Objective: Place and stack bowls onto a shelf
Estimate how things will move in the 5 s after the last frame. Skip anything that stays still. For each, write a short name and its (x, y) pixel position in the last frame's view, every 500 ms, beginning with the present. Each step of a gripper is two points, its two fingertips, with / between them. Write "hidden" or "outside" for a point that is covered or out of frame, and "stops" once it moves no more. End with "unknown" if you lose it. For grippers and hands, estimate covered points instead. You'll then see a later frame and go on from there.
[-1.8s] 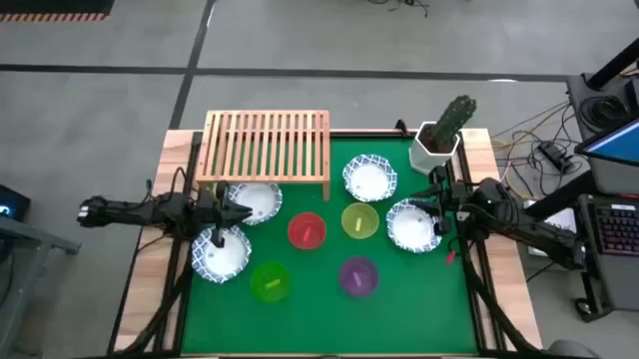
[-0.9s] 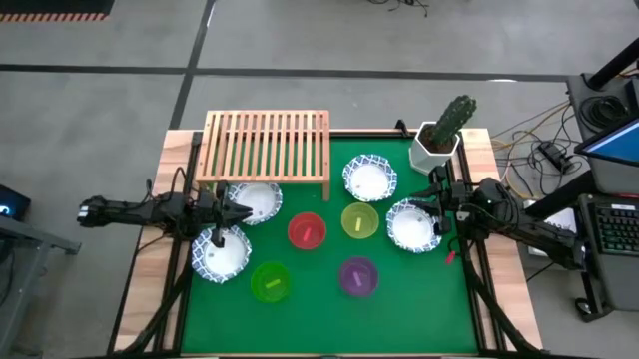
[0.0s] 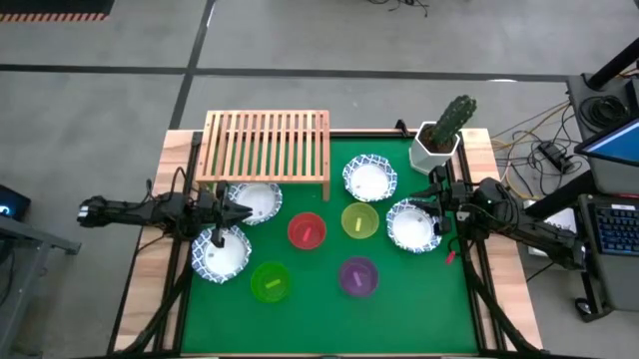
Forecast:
robot's left gripper: (252, 211)/(252, 213) (252, 211)/(252, 213) (252, 211)/(252, 213) (244, 202)/(244, 204) (216, 185)/(216, 188) (208, 173)/(207, 175) (265, 182)/(266, 184) (297, 223)/(298, 225) (313, 237)/(314, 242) (310, 237)/(313, 251) (308, 246)/(310, 255)
robot's right gripper: (405, 203)/(405, 199) (405, 203)/(405, 199) (405, 203)/(405, 199) (410, 198)/(409, 193) (417, 181)/(416, 177) (405, 179)/(406, 175) (397, 186)/(397, 182) (401, 177)/(402, 173) stops

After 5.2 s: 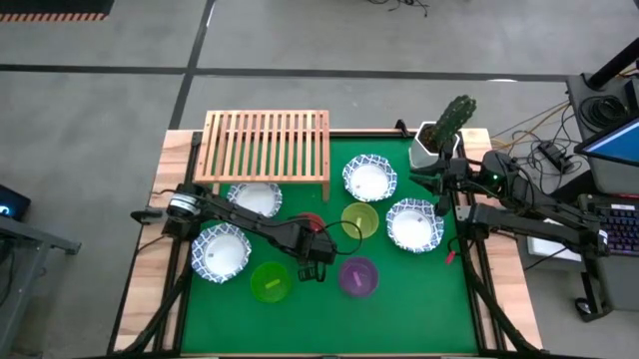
red plastic bowl: (307, 231) (310, 231) (292, 194) (240, 155) (229, 144) stops
robot's left gripper: (309, 249)/(309, 252) (311, 251)/(311, 251) (298, 223)/(298, 223) (243, 168)/(243, 168) (235, 162)/(235, 162) (242, 152)/(244, 156) (244, 150)/(252, 160) (266, 197)/(271, 209) (263, 218)/(268, 230) (263, 216)/(267, 228) (262, 220)/(263, 223)

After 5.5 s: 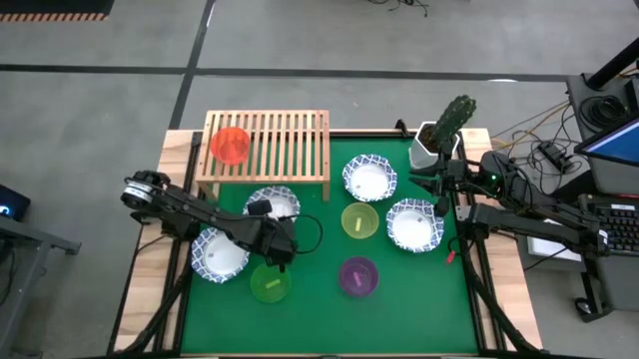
blue-patterned white paper bowl: (272, 210) (298, 194) (313, 171) (289, 132) stops
robot's left gripper: (276, 229)/(276, 229) (297, 234)/(297, 234) (306, 188)/(306, 188) (290, 150)/(290, 150) (291, 152)/(291, 152) (292, 151)/(293, 154) (291, 148)/(295, 159) (300, 187)/(304, 200) (288, 263)/(291, 278) (279, 295)/(281, 307) (276, 295)/(278, 304)

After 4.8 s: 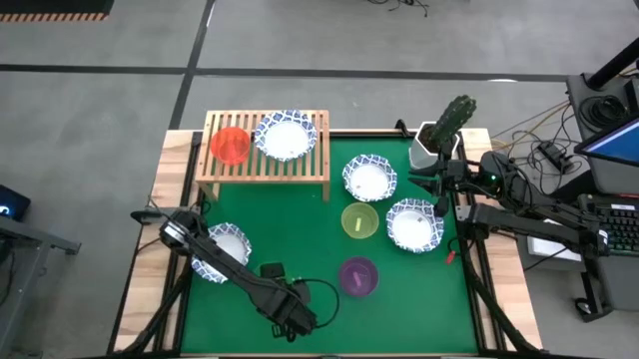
green plastic bowl: (271, 282) (271, 282) (280, 276) (283, 213) (251, 140) (231, 127) (230, 132) (229, 138) (228, 143) stops
robot's left gripper: (278, 295)/(280, 305) (277, 298)/(277, 301) (279, 297)/(279, 297) (284, 239)/(284, 239) (258, 163)/(258, 163) (230, 152)/(230, 152) (233, 155)/(233, 155) (234, 152)/(236, 156) (232, 147)/(238, 155) (253, 155)/(258, 162) (285, 178)/(288, 187)

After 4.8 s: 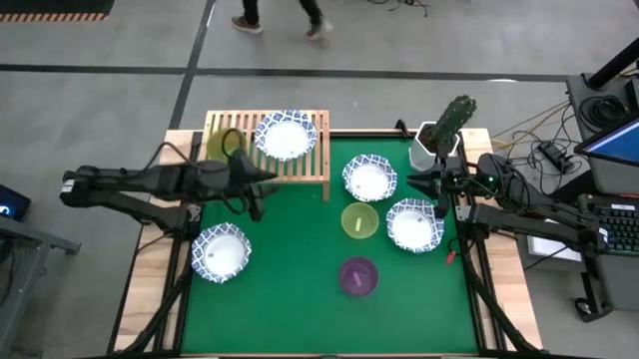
blue-patterned white paper bowl: (369, 177) (369, 177) (369, 177) (369, 177) (369, 177) (369, 177) (369, 177) (369, 177) (368, 176) (365, 165) (343, 128)
robot's left gripper: (278, 175)/(282, 183) (282, 169)/(286, 178) (285, 175)/(289, 183) (278, 178)/(282, 187) (276, 176)/(280, 185) (276, 177)/(280, 186) (266, 173)/(270, 182) (257, 172)/(261, 180) stops
robot's right gripper: (399, 184)/(399, 181) (387, 186)/(387, 182) (384, 192)/(384, 188) (378, 197)/(377, 194) (376, 197)/(376, 194) (376, 197)/(376, 194) (376, 194)/(375, 188) (382, 202)/(380, 194) (376, 198)/(375, 195) (373, 184)/(373, 183) (360, 141)/(360, 141)

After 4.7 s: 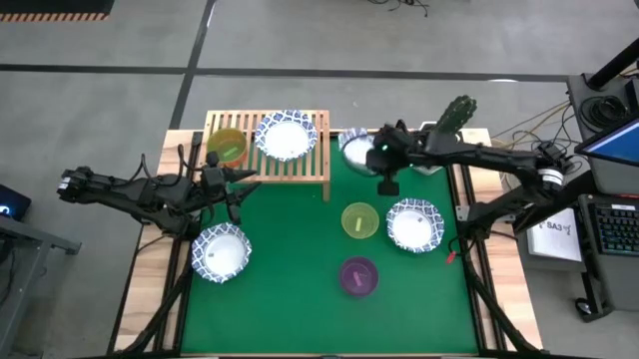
blue-patterned white paper bowl: (361, 151) (332, 114) (312, 120) (292, 127) (289, 132) stops
robot's left gripper: (257, 172)/(261, 180) (257, 171)/(261, 180) (257, 171)/(261, 180) (257, 171)/(261, 180) (257, 171)/(261, 180) (258, 172)/(261, 180) (261, 173)/(264, 182) (270, 184)/(274, 191) (269, 214)/(275, 219) (246, 249)/(255, 255) (242, 256)/(254, 264)
robot's right gripper: (371, 166)/(371, 165) (343, 138)/(343, 138) (312, 137)/(312, 137) (306, 139)/(306, 139) (304, 148)/(304, 140) (316, 165)/(315, 159) (340, 205)/(339, 199) (365, 225)/(364, 220) (374, 225)/(372, 221) stops

